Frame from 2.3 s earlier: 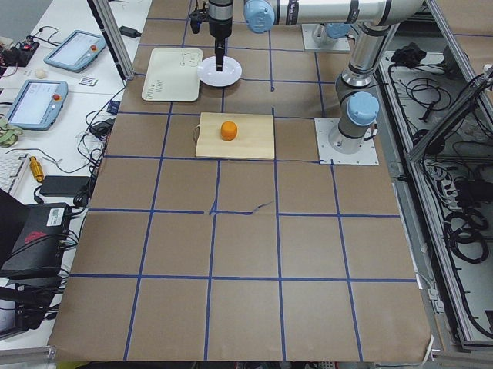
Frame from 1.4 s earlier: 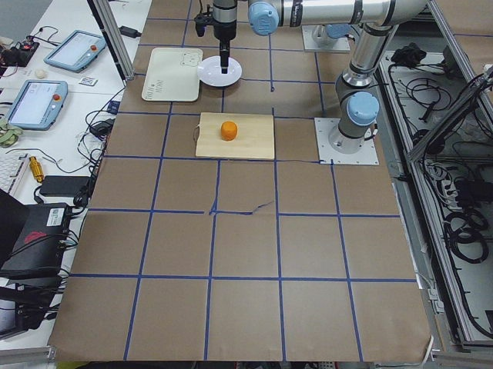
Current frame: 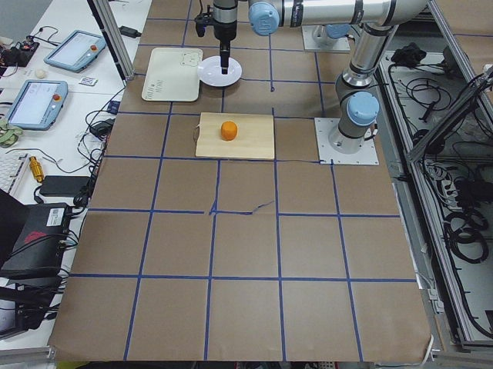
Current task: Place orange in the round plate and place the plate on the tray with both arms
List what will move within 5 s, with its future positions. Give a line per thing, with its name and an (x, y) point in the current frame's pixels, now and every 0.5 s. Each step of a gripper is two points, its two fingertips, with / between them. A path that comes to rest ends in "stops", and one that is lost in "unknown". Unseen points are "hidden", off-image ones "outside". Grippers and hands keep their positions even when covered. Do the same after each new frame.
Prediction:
orange: (229, 131) (229, 131) (229, 131) (229, 131) (229, 131) (229, 131) (229, 131) (229, 131) (227, 129) (220, 121) (216, 110)
right gripper: (224, 73)/(225, 62) (225, 72)/(225, 61) (226, 81)/(226, 69) (228, 95)/(228, 83) (228, 109)/(228, 97) (224, 123)/(224, 110) (222, 134)/(222, 121) (226, 135)/(226, 123) (226, 135)/(226, 123) (220, 128)/(220, 116) (215, 117)/(215, 105)

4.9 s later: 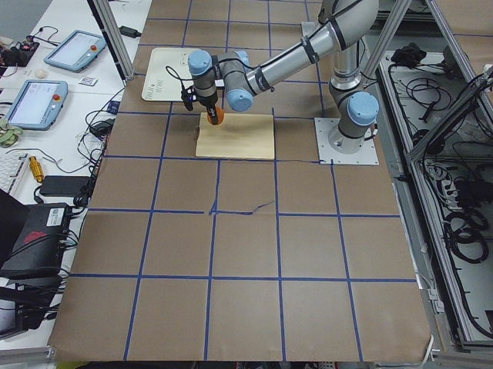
orange: (216, 116) (215, 96) (215, 76) hidden hidden hidden (222, 71) stops
right gripper: (215, 123)/(215, 111) (214, 102)/(215, 91) (214, 82)/(215, 71) (217, 75)/(218, 64) (218, 75)/(219, 64) (211, 79)/(212, 67) (203, 82)/(204, 71) (209, 80)/(210, 68) (215, 77)/(215, 66) (220, 75)/(220, 64) (223, 74)/(223, 63)

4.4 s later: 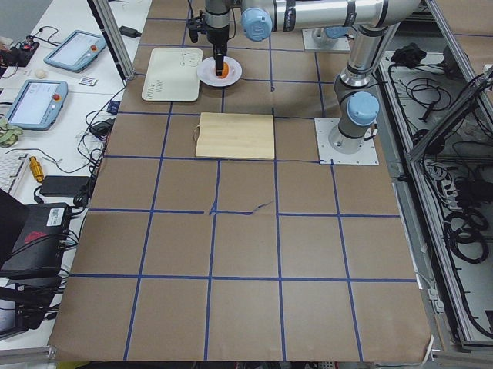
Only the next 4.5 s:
orange: (221, 70) (221, 70) (221, 71) (218, 70) (205, 66) (191, 62) (185, 62) (184, 65) (184, 68) (181, 70)
white round plate: (220, 72) (219, 72) (218, 72) (216, 72) (201, 67) (187, 63) (179, 63) (178, 65) stops
left gripper: outside outside outside (217, 60)/(217, 56) (205, 56)/(205, 52) (192, 52)/(192, 49) (186, 47)/(186, 42) (183, 40)/(183, 35) (180, 33)/(181, 27) outside

